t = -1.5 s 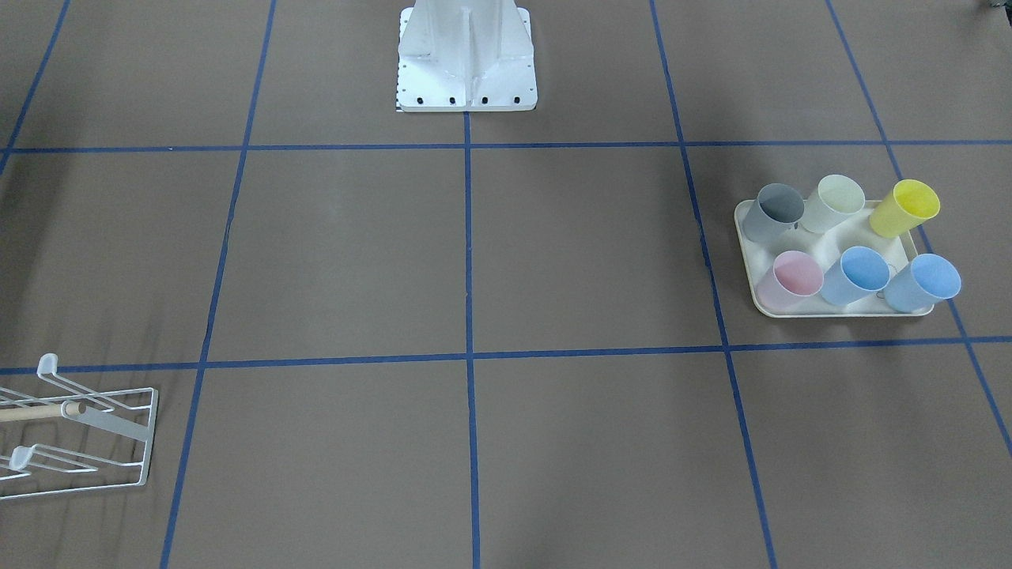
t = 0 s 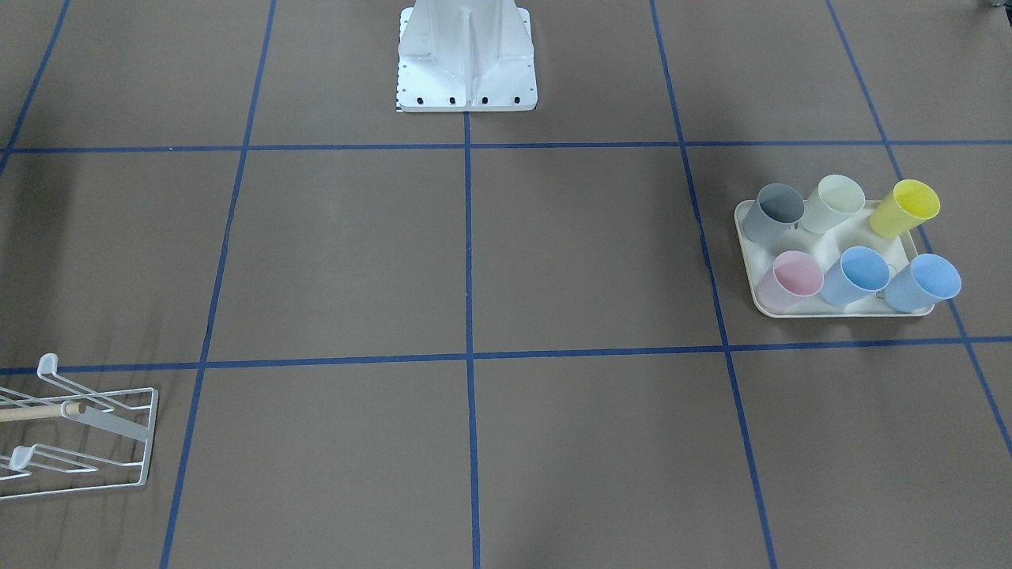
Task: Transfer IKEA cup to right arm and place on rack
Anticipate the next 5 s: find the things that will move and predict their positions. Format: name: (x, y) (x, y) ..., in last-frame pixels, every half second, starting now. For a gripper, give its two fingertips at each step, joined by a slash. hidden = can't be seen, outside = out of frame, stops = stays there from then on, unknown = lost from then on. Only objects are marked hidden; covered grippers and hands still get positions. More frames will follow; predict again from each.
yellow plastic cup: (903, 209) (903, 209) (903, 209) (903, 209) (903, 209) (903, 209) (900, 203) (896, 195) (905, 180) (933, 158) (952, 164)
robot's left gripper: outside outside/(973, 173) (1001, 163)/(958, 167) (984, 177)/(942, 182) (968, 189)/(926, 194) (954, 197)/(916, 201) (939, 202)/(912, 204) (918, 199)/(917, 199) (930, 176)/(929, 176) (959, 150)/(958, 150) (996, 138)/(995, 139)
robot's right gripper: outside outside outside outside (40, 239)/outside (90, 255)/(23, 265) (123, 260)/(55, 272) (142, 259)/(74, 273) (160, 259)/(90, 276) (177, 260)/(106, 277) (219, 267)/(147, 281)

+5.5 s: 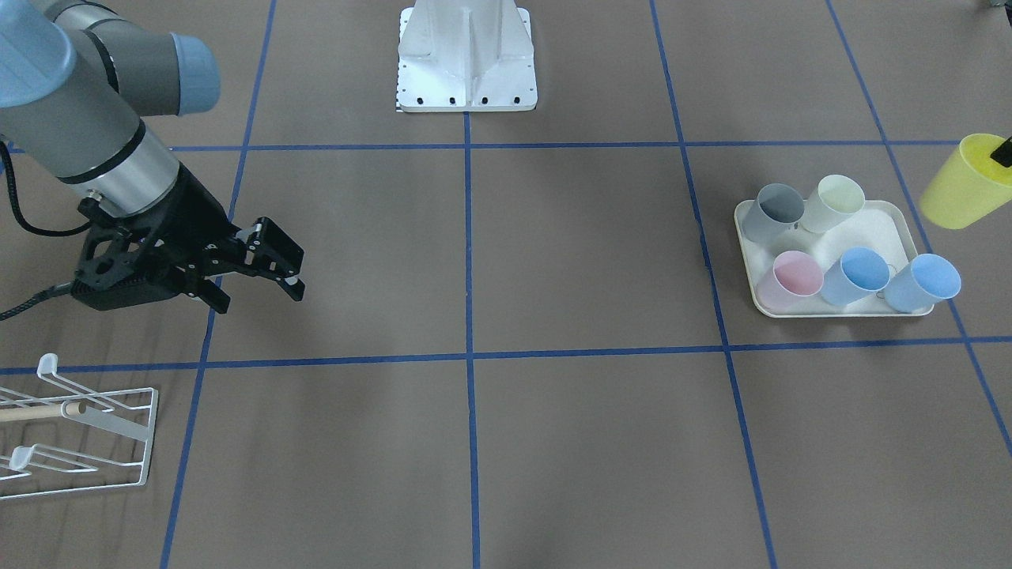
yellow plastic cup: (968, 180) (883, 221) (796, 216) (707, 205) (622, 194) (583, 191) (544, 187) (505, 183) (490, 177) (474, 171) (470, 172)
robot's left gripper: (1000, 160)/(999, 161) (902, 201)/(901, 201) (772, 208)/(772, 209) (662, 186)/(662, 186) (620, 186)/(621, 186) (566, 196)/(566, 195) (538, 187)/(539, 187) (507, 173)/(507, 173) (490, 166)/(491, 165) (477, 162)/(478, 162) (474, 161)/(475, 161)
robot's right gripper: (297, 292)/(228, 304) (363, 308)/(308, 318) (396, 288)/(354, 300) (422, 232)/(393, 254) (441, 199)/(419, 224) (467, 177)/(444, 204) (472, 181)/(449, 206) stops

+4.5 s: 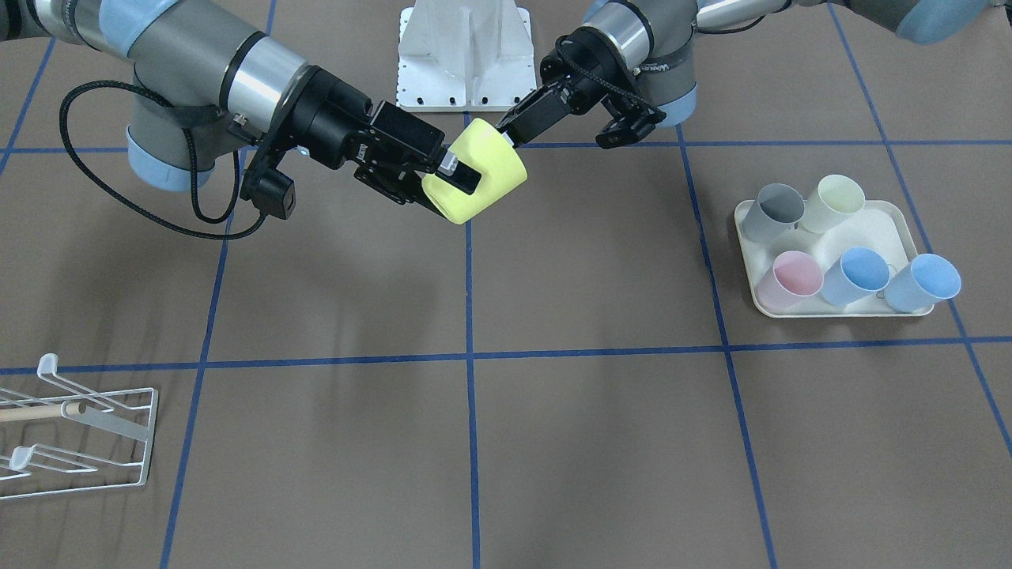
yellow plastic cup: (474, 171) (470, 172) (467, 174) (463, 176) (462, 177) (455, 185) (443, 202) (415, 221) (343, 244) (206, 278) (36, 294)
robot's left gripper: (477, 162)/(478, 162) (474, 161)/(475, 161) (474, 162)/(475, 161) (464, 167)/(465, 167) (466, 165)/(467, 165) (467, 168)/(482, 157) (472, 164)/(493, 149) (482, 165)/(503, 150) (519, 144)/(541, 125) (556, 143)/(572, 116) (616, 175)/(620, 149)
robot's right gripper: (476, 184)/(453, 208) (477, 184)/(453, 208) (476, 184)/(453, 208) (476, 184)/(452, 208) (477, 193)/(459, 210) (474, 197)/(457, 213) (466, 208)/(449, 225) (433, 243)/(418, 257) (377, 262)/(365, 277) (210, 302)/(200, 318) (14, 321)/outside

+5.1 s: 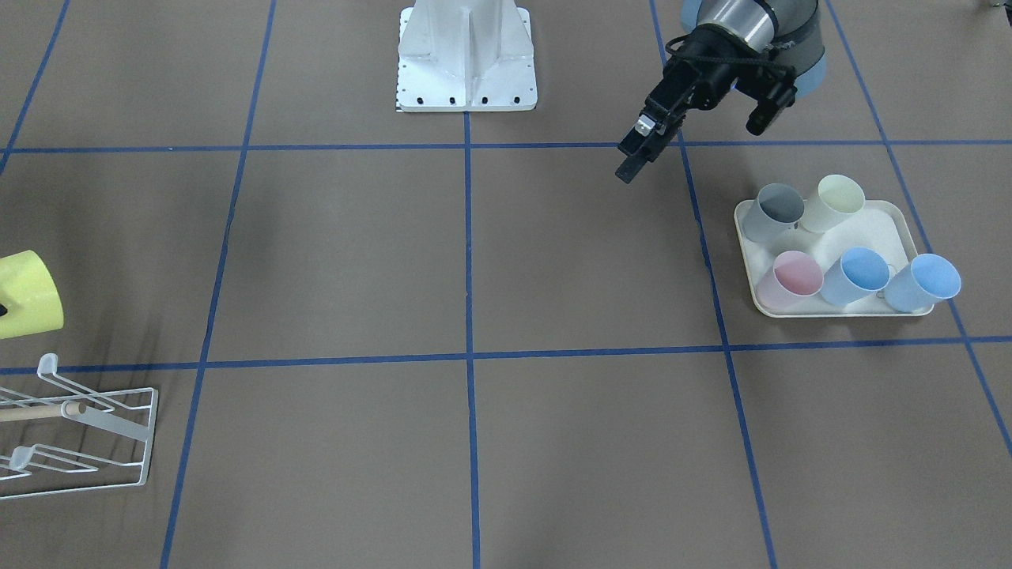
robot's left gripper: (624, 179)/(627, 154) (712, 195)/(701, 178) (789, 209)/(768, 201) (803, 211)/(778, 205) stops

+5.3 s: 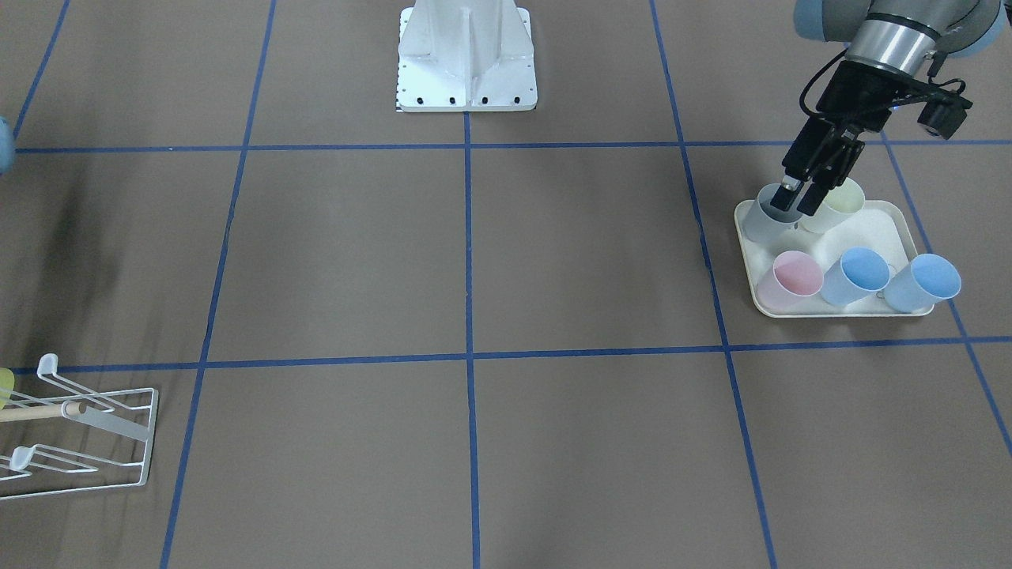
robot's left gripper: (803, 214)/(779, 209) (807, 213)/(781, 208) (870, 205)/(836, 204) (913, 182)/(870, 185) (941, 176)/(891, 179) (992, 214)/(936, 216) outside/(957, 248) outside/(963, 270) (1010, 278)/(961, 277) (988, 280)/(939, 278) (971, 282)/(932, 280)
robot's right gripper: outside outside outside (57, 259)/(6, 280) (139, 244)/(95, 266) (200, 240)/(158, 263) (251, 240)/(210, 263) (288, 244)/(246, 266) stops

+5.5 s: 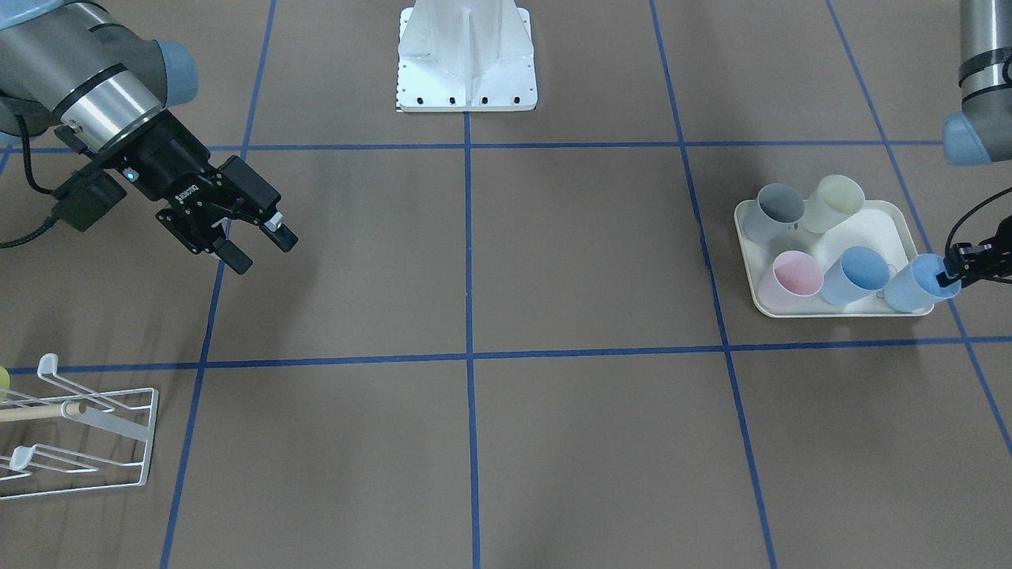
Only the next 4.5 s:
light blue plastic cup: (923, 281) (949, 279) (974, 277) (984, 283) (993, 289) (1002, 295) (888, 265) (766, 233) (667, 211) (602, 205)
robot's left gripper: (960, 282)/(939, 281) (941, 277)/(940, 277) (1000, 273)/(999, 273) outside outside outside (862, 233)/(861, 233) (763, 202)/(762, 202) (680, 204)/(680, 204) (615, 194)/(615, 194)
robot's right gripper: (291, 247)/(249, 268) (292, 246)/(250, 268) (290, 247)/(249, 268) (292, 245)/(251, 266) (294, 243)/(254, 263) (296, 243)/(256, 262) (300, 239)/(260, 259) (300, 237)/(262, 256) (306, 227)/(274, 245) (316, 206)/(298, 227)

